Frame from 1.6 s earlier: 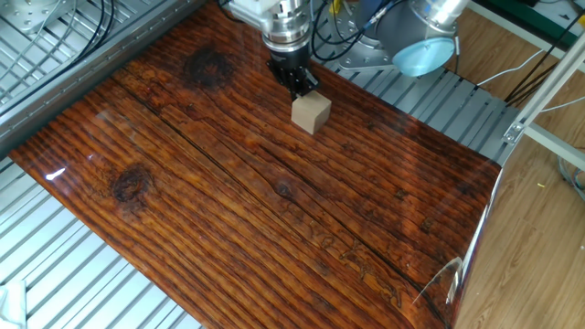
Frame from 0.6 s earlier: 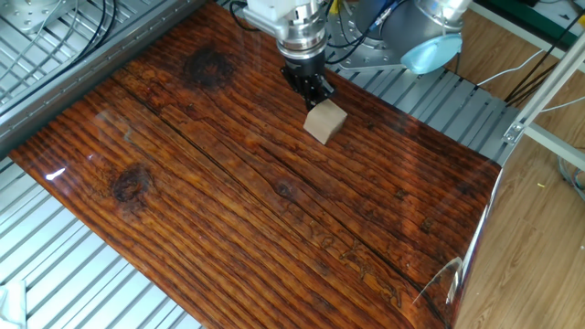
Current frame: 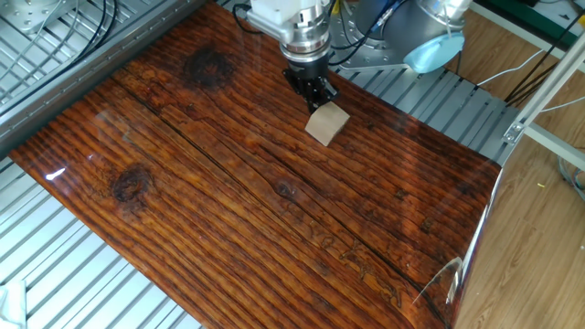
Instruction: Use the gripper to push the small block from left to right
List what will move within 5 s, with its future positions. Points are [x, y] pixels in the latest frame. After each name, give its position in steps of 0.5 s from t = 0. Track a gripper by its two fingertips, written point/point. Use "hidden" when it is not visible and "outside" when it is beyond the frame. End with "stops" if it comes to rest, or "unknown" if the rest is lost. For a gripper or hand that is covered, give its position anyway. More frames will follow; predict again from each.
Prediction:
small wooden block: [327, 123] [326, 124] [325, 125] [327, 127] [331, 129] [332, 130] [332, 131] [335, 132] [342, 133] [349, 134] [355, 137]
gripper: [315, 109]/[315, 109] [312, 109]/[312, 109] [309, 110]/[309, 110] [313, 113]/[312, 113] [315, 115]/[315, 114] [315, 120]/[315, 120] [313, 121]/[312, 120] [322, 119]/[321, 119] [331, 121]/[330, 121] [337, 118]/[337, 118] [344, 119]/[344, 119]

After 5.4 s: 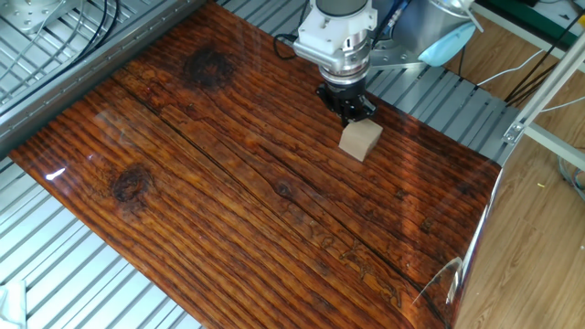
small wooden block: [360, 139] [366, 142] [374, 146] [381, 150] [387, 156] [394, 161] [398, 165] [402, 169] [408, 175] [414, 181] [417, 184]
gripper: [349, 123]/[349, 122] [355, 126]/[355, 125] [363, 129]/[362, 129] [370, 133]/[370, 132] [378, 140]/[377, 140] [383, 146]/[383, 146] [387, 149]/[387, 149] [391, 153]/[391, 153] [398, 158]/[398, 158] [404, 164]/[404, 164] [405, 168]/[405, 168]

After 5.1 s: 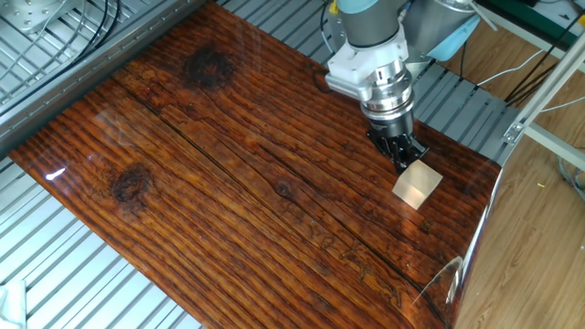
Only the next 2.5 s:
small wooden block: [417, 185] [420, 188] [423, 192] stops

